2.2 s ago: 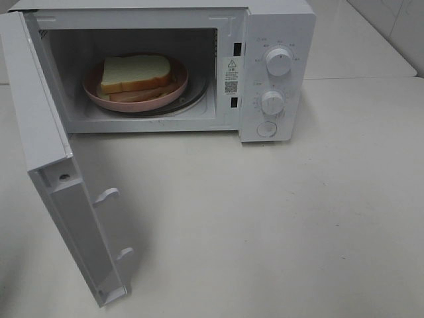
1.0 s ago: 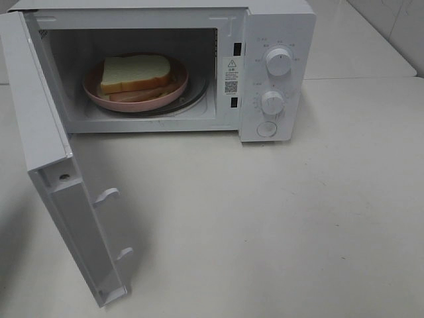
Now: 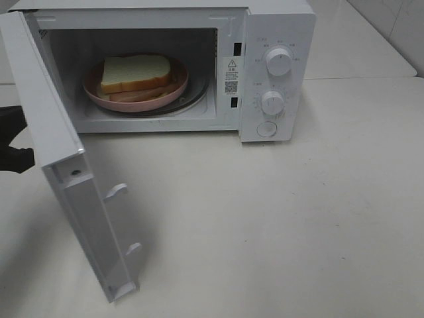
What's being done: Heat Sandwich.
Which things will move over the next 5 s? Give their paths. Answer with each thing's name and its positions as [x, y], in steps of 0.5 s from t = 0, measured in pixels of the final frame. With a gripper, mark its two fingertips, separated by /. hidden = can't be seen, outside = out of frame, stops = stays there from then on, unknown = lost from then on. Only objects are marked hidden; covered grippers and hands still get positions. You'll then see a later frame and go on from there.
white microwave door: [64, 148] [104, 129] [127, 105] [133, 93] [134, 84] [135, 79] stops
left gripper: [28, 111]/[30, 117] [71, 109]/[74, 114] [115, 92]/[119, 96] [140, 78]/[144, 82] [159, 66]/[164, 69] [173, 59]/[178, 62] [175, 59]/[180, 62] [148, 104]/[153, 102] [121, 149]/[127, 143] [93, 193]/[101, 184] outside

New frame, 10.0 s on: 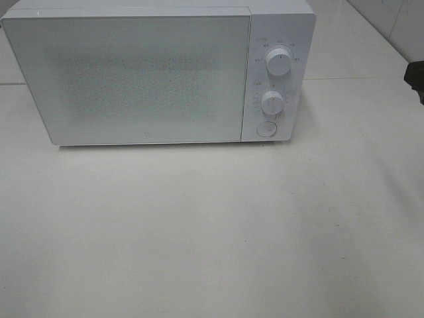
right gripper: [407, 71]/[419, 66] [373, 68]/[411, 63] [332, 82]/[393, 78] [311, 100]/[374, 99] [290, 119]/[354, 119] [265, 116]/[327, 116] [255, 111]/[311, 111] [255, 103]/[304, 103] [250, 103]/[297, 103] [250, 104]/[293, 104] [255, 102]/[290, 103]

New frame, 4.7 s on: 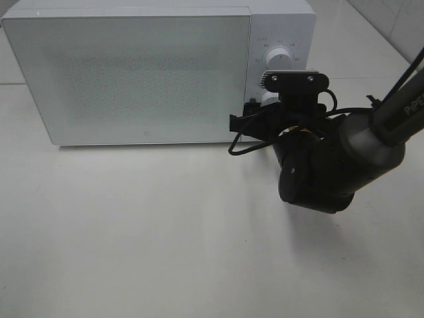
right gripper: [252, 103]/[293, 103] [257, 102]/[287, 102] [261, 100]/[282, 101] [264, 96]/[281, 106] [267, 92]/[279, 110] [272, 91]/[273, 113] [275, 91]/[270, 113] [275, 91]/[270, 113] [271, 92]/[271, 116] [262, 98]/[269, 124] [256, 115]/[268, 129]

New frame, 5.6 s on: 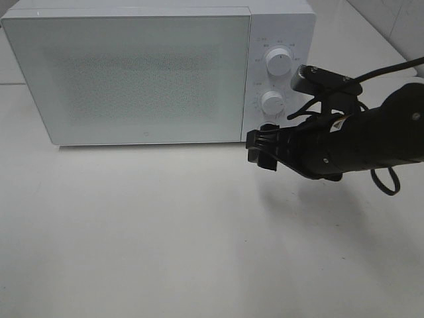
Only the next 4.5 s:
right gripper: [252, 154]/[268, 129] [278, 177]/[280, 164] [328, 182]/[322, 169] outside outside outside outside outside outside outside

